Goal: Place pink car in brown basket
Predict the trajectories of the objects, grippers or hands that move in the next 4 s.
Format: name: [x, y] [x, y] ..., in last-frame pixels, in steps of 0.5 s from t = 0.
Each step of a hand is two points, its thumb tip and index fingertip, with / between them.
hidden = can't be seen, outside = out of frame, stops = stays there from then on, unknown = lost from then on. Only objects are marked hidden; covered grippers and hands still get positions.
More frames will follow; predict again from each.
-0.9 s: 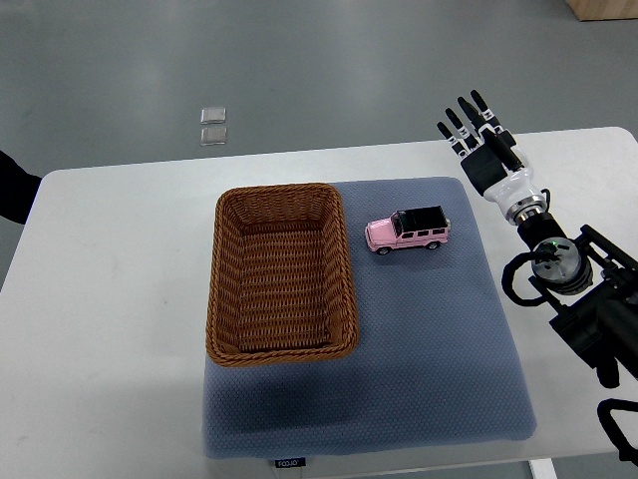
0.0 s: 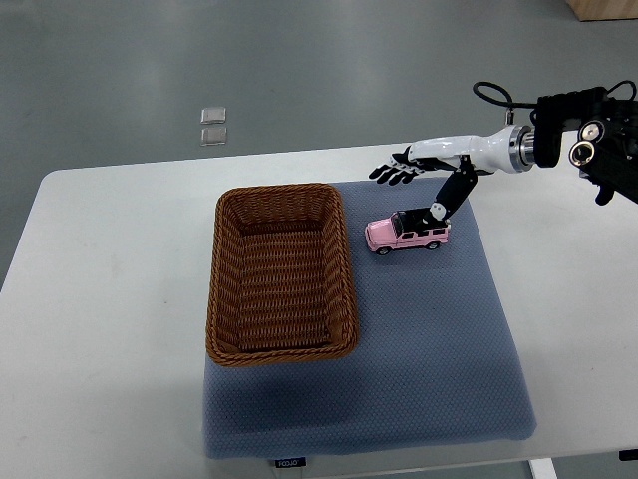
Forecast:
pink toy car: [408, 231] [408, 231] [408, 232] [418, 201] [374, 181] [282, 223] [279, 267] [285, 273] [285, 273]
black and white robot hand: [423, 223]/[371, 177] [424, 242]/[381, 196] [423, 252]/[393, 211] [433, 218]/[410, 179] [395, 197]/[369, 155] [307, 238]/[277, 196] [297, 275]/[263, 244] [304, 200]/[271, 144] [428, 116]/[414, 66]

